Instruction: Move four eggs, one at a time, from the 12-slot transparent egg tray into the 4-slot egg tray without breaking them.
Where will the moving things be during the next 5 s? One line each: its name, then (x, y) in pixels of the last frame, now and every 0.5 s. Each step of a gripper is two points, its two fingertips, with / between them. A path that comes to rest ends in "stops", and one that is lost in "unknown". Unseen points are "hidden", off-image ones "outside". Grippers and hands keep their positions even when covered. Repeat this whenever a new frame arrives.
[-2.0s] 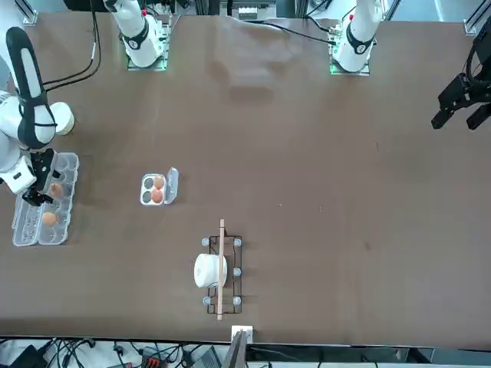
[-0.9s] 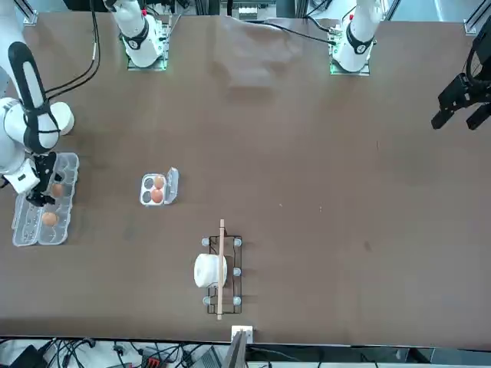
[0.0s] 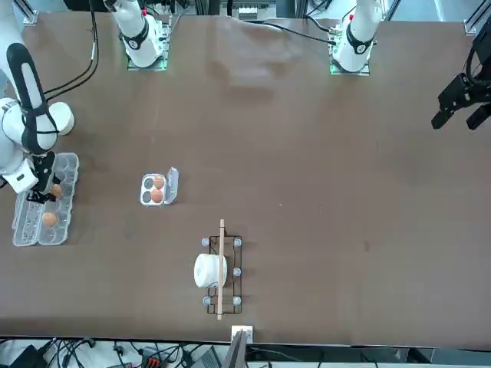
brown egg: (55, 190) (55, 190) (51, 184) (47, 179) (81, 184) (108, 183) (130, 182) (143, 179) (146, 179) stops
left gripper: (61, 182)/(56, 199) (61, 182)/(56, 199) (57, 176)/(50, 194) (54, 169)/(44, 189) (89, 175)/(77, 192) (115, 175)/(102, 191) (137, 175)/(124, 189) (150, 173)/(137, 186) (153, 172)/(140, 185) (154, 173)/(143, 186) (156, 172)/(141, 189)

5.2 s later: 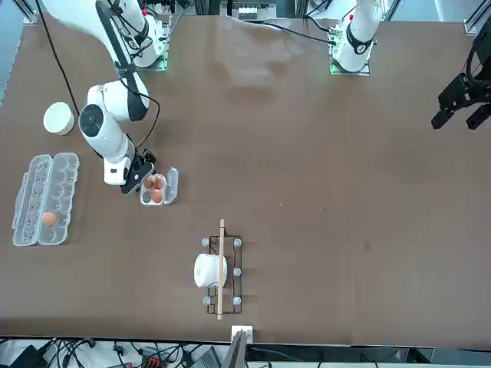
left gripper: (156, 172)/(140, 190) (129, 171)/(112, 191) (92, 181)/(76, 205) (66, 195)/(53, 221) (56, 203)/(46, 230) (54, 204)/(46, 231) (54, 206)/(48, 231) (56, 208)/(49, 231) (56, 209)/(50, 230) (53, 210)/(48, 229) (56, 208)/(50, 226)

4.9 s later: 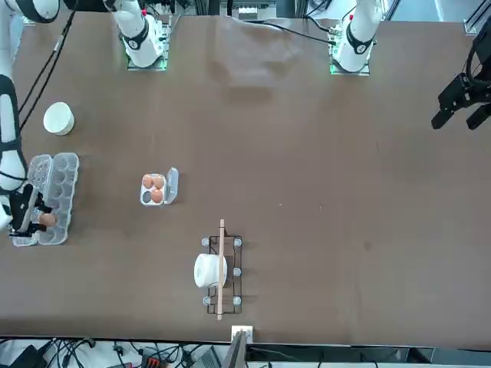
brown egg: (48, 220) (65, 211) (83, 202) (103, 195) (127, 192) (141, 192) (144, 195) stops
left gripper: (51, 210)/(46, 228) (70, 201)/(63, 220) (89, 192)/(79, 211) (110, 186)/(100, 204) (135, 184)/(124, 200) (148, 184)/(137, 200) (150, 186)/(140, 202) (151, 187)/(141, 203) (151, 187)/(142, 204) (144, 180)/(134, 195) (129, 164)/(118, 175)

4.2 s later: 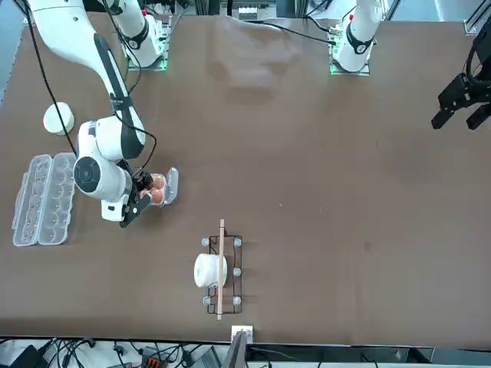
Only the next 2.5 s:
left gripper: (151, 187)/(142, 205) (137, 172)/(126, 185) (122, 157)/(110, 165) (107, 145)/(92, 149) (92, 143)/(66, 143) (84, 142)/(54, 140)

